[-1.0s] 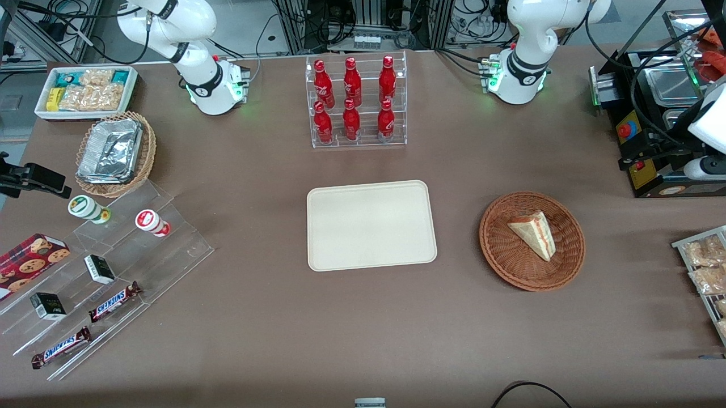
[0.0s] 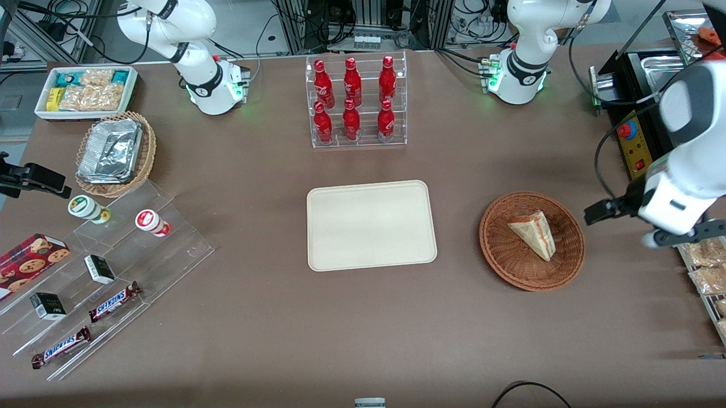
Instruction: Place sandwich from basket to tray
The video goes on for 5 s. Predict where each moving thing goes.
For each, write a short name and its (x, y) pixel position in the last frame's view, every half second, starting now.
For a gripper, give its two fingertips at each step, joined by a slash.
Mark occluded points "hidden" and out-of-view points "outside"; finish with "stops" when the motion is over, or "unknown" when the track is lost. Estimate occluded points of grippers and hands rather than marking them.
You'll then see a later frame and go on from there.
triangular sandwich: (534, 233) (534, 233) (534, 233) (534, 234) (534, 235) (534, 237) (493, 240) (416, 241) (400, 237) (383, 234) (370, 231)
gripper: (589, 221)/(627, 213) (553, 235)/(580, 218) (540, 230)/(562, 212) (529, 236)/(550, 218) (524, 236)/(540, 223) (542, 228)/(548, 222) (486, 227)/(492, 224) (395, 224)/(402, 223) (361, 222)/(367, 222) (367, 220)/(373, 220) (361, 221)/(380, 220)

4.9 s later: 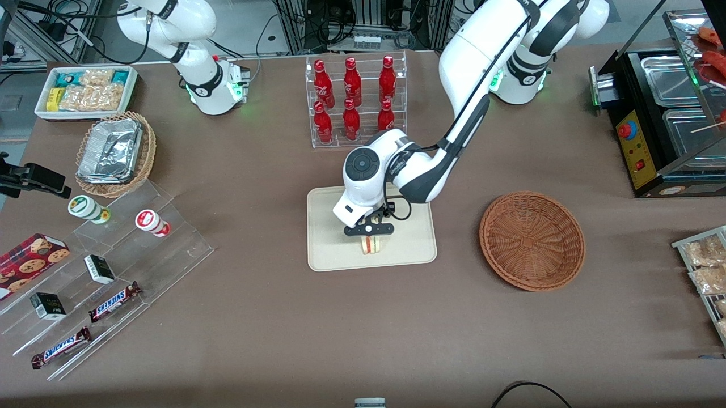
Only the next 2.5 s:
gripper: (364, 221)/(378, 220) (366, 216)/(400, 211) (463, 209)/(504, 197) (554, 188)/(600, 181) (596, 158)/(644, 157) (602, 156)/(651, 155)

